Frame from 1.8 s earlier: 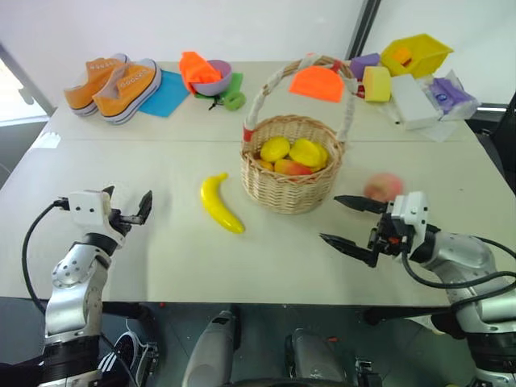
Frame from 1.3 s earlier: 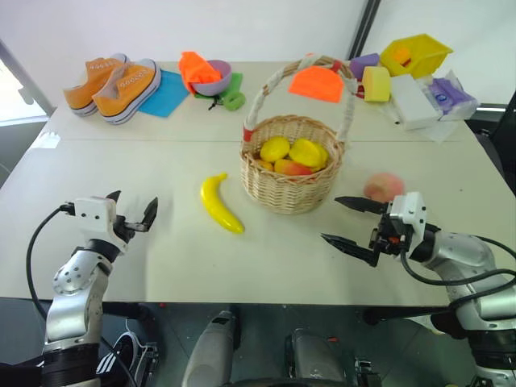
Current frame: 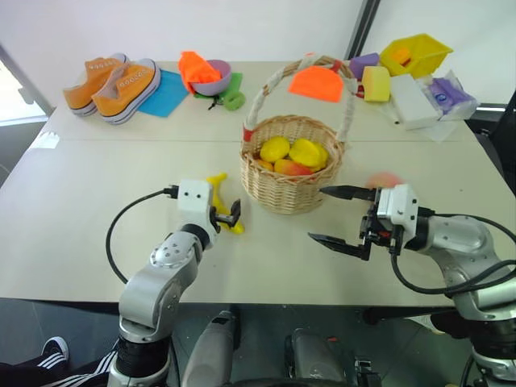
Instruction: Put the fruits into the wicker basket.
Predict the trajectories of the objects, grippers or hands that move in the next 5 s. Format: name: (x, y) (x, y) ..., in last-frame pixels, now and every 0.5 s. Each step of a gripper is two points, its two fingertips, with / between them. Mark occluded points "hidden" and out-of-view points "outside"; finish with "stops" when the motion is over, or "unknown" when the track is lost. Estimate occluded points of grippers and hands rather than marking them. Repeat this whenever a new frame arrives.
yellow banana: (218, 204) (219, 207) (193, 186) (197, 162) (243, 141) (275, 133) (284, 110) (306, 134) (310, 152) stops
wicker basket: (293, 153) (293, 153) (302, 156) (307, 158) (311, 158) (322, 159) stops
left gripper: (202, 196)/(239, 199) (193, 198)/(223, 199) (175, 179)/(198, 179) (185, 155)/(204, 158) (233, 130)/(252, 138) (265, 122)/(283, 131) (272, 100)/(291, 110) (293, 106)/(318, 126) (255, 105)/(280, 127) (243, 192)/(263, 227) (256, 203)/(276, 242)
right gripper: (307, 233)/(319, 189) (311, 238)/(322, 195) (313, 236)/(325, 193) (314, 232)/(327, 190) (316, 229)/(330, 188) (331, 223)/(347, 183) (325, 220)/(343, 181) (324, 218)/(342, 179) (334, 210)/(352, 170) (364, 190)/(391, 161) (364, 195)/(389, 171)

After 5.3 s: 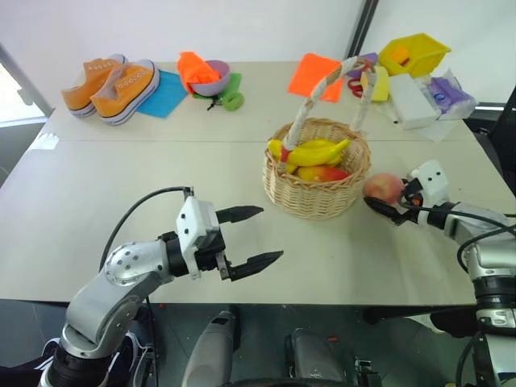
yellow banana: (310, 153) (310, 153) (309, 153) (308, 154) (307, 154) (308, 153) (323, 146) (382, 117) (392, 107) (414, 122) (447, 144)
pink peach: (384, 189) (385, 172) (357, 150) (330, 163) (317, 167) (312, 169) (322, 162) (361, 124) (367, 112) (390, 121) (422, 132)
wicker basket: (318, 158) (318, 158) (317, 158) (315, 158) (315, 157) (316, 157) (330, 151) (385, 125) (391, 119) (412, 129) (442, 146)
left gripper: (264, 210)/(284, 252) (261, 205)/(283, 247) (253, 195)/(276, 233) (241, 185)/(267, 220) (239, 173)/(267, 206) (235, 164)/(264, 195) (232, 164)/(262, 194) (242, 163)/(271, 193) (242, 163)/(271, 193) (246, 164)/(274, 193) (254, 163)/(281, 193)
right gripper: (364, 198)/(387, 177) (363, 180)/(389, 160) (332, 162)/(360, 134) (312, 160)/(336, 135) (325, 136)/(352, 114) (335, 109)/(364, 95) (362, 106)/(382, 103) (437, 111)/(455, 110) (439, 111)/(455, 109) (463, 122)/(479, 121) (497, 141)/(513, 140)

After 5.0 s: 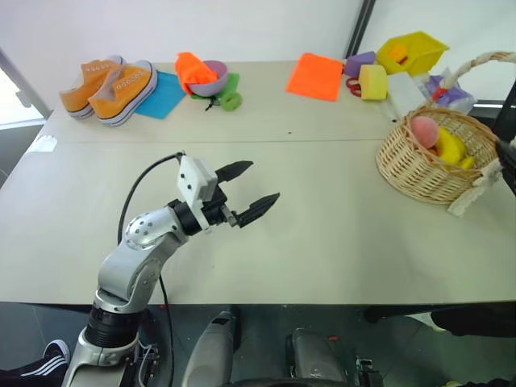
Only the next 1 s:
left gripper: (254, 163)/(281, 193) (251, 164)/(278, 193) (226, 162)/(255, 189)
right gripper: (497, 141)/(513, 140) (467, 107)/(514, 95) (330, 160)/(366, 135)

